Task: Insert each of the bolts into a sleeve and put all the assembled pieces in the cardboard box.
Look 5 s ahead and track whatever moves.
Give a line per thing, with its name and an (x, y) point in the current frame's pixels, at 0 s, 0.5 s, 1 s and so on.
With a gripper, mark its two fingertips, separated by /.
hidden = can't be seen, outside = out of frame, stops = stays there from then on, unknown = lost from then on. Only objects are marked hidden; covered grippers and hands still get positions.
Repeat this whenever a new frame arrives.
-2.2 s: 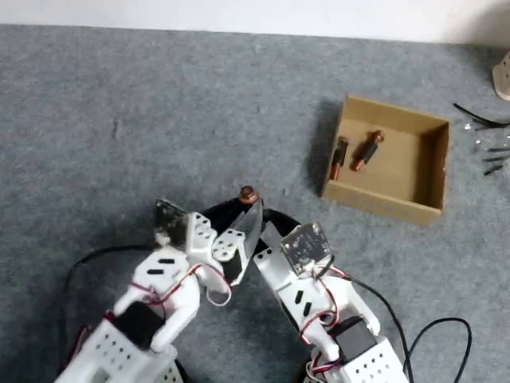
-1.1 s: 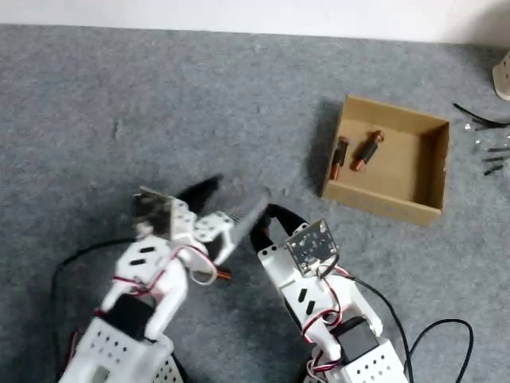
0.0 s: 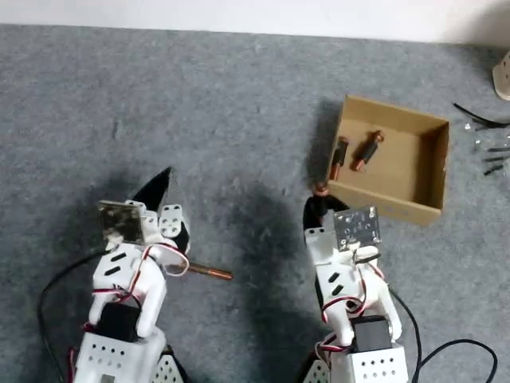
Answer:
copper bolt: (320, 202) (346, 192) (371, 181) (395, 171) (400, 166) (394, 165) hidden hidden (386, 170) stops
black sleeve: (320, 203) (346, 192) (367, 184) hidden hidden (394, 162) hidden hidden (391, 165) stops
right gripper: (312, 199)/(328, 197) (338, 189)/(353, 190) (363, 179)/(379, 183) (389, 167)/(403, 173) (394, 162)/(408, 169) (388, 161)/(402, 168) (378, 162)/(404, 174) (374, 166)/(410, 177) (345, 177)/(392, 179) (276, 200)/(335, 181) (269, 205)/(328, 185)

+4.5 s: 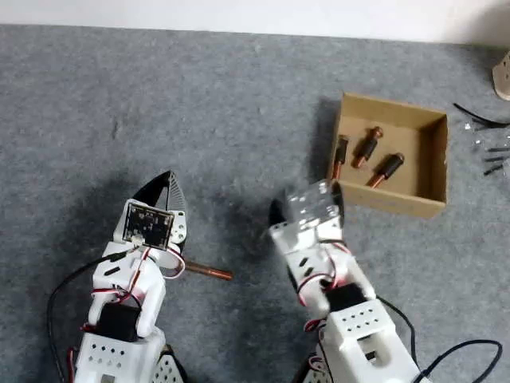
left gripper: (169, 171)/(173, 172) (169, 171)/(173, 172) (166, 179)/(172, 180) (162, 194)/(170, 194) (157, 208)/(168, 208) (154, 231)/(169, 231) (154, 244)/(173, 241) (156, 247)/(177, 242) (157, 248)/(179, 242) (155, 243)/(176, 238) (157, 243)/(174, 239)
right gripper: (276, 200)/(335, 181) (269, 205)/(328, 185) (268, 208)/(327, 187) (270, 210)/(329, 188) (273, 211)/(331, 189) (274, 211)/(332, 190) (274, 211)/(332, 190) (278, 210)/(336, 190) (282, 209)/(340, 190) (282, 210)/(341, 191) (284, 214)/(341, 195)

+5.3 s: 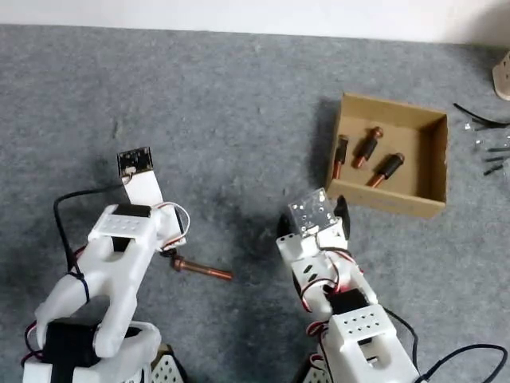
copper bolt: (202, 269) (202, 269) (202, 269) (202, 269) (202, 269) (202, 269) (202, 269) (202, 269) (203, 270) (203, 271) (201, 283)
black sleeve: (167, 244) (159, 245) hidden hidden hidden hidden hidden (249, 248) hidden hidden hidden
left gripper: (159, 244)/(173, 240) (151, 243)/(166, 240) (174, 229)/(187, 232) (201, 228)/(215, 236) (232, 237)/(251, 251) (214, 233)/(234, 244) (165, 220)/(181, 224) (116, 208)/(128, 203) (100, 205)/(112, 199) (98, 204)/(109, 198) (94, 205)/(105, 199)
right gripper: (284, 214)/(341, 195) (284, 214)/(341, 195) (297, 210)/(356, 197) (302, 209)/(362, 197) (303, 209)/(362, 197) (296, 213)/(354, 198) (285, 220)/(339, 198) (273, 228)/(324, 199) (216, 258)/(254, 206) (204, 274)/(237, 214) (203, 288)/(234, 220)

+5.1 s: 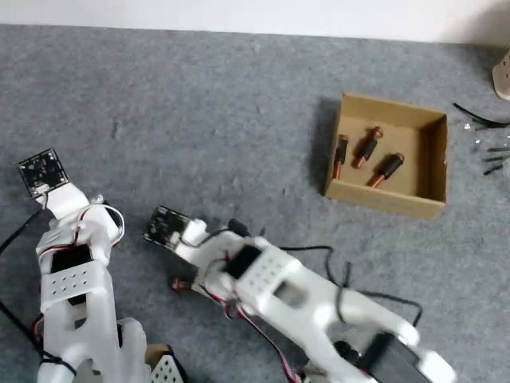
copper bolt: (201, 286) hidden hidden hidden hidden hidden (211, 217) (195, 201) (190, 195) (192, 196) (194, 198)
right gripper: (202, 290)/(233, 221) (201, 292)/(223, 243) (199, 293)/(213, 264) (200, 285)/(209, 269) (204, 262)/(214, 250) (208, 239)/(219, 231) (205, 220)/(216, 214) (191, 207)/(202, 200) (187, 203)/(198, 197) (190, 206)/(201, 200) (192, 209)/(203, 203)

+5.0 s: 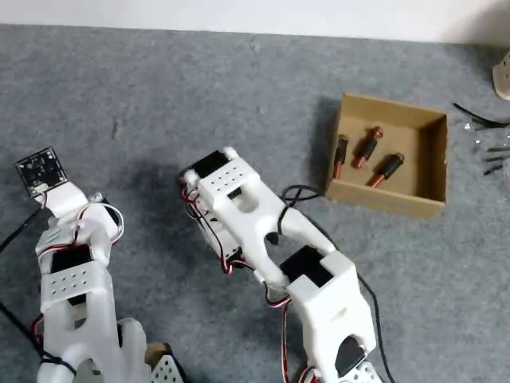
right gripper: (192, 209)/(203, 203) (193, 211)/(210, 201) (196, 210)/(217, 199) (215, 221)/(245, 205) (237, 227)/(268, 211) (244, 237)/(273, 221) (236, 248)/(256, 233) (233, 241)/(249, 231) (235, 228)/(249, 220) (244, 221)/(258, 214) (263, 211)/(278, 205)

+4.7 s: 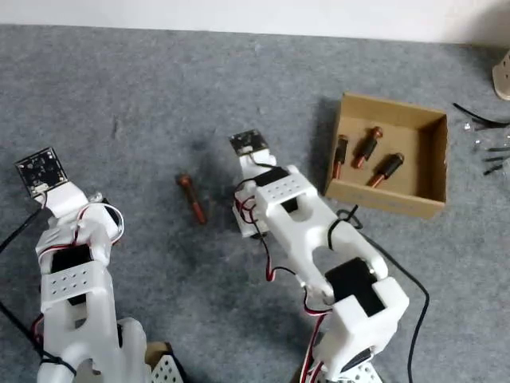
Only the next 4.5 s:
black sleeve: hidden (291, 197) (298, 199) (302, 203) (302, 204) (302, 204) (307, 204) stops
left gripper: (92, 203)/(104, 197) (98, 203)/(110, 197) (120, 199)/(134, 195) (158, 192)/(177, 190) (178, 192)/(198, 189) (181, 193)/(200, 190) (182, 193)/(200, 190) (184, 192)/(196, 189) (187, 193)/(198, 192) (182, 191)/(193, 191)
right gripper: (249, 219)/(262, 213) (273, 205)/(288, 200) (290, 200)/(306, 197) (294, 203)/(311, 200) (294, 204)/(311, 202) (294, 204)/(311, 202) (299, 203)/(316, 201) stops

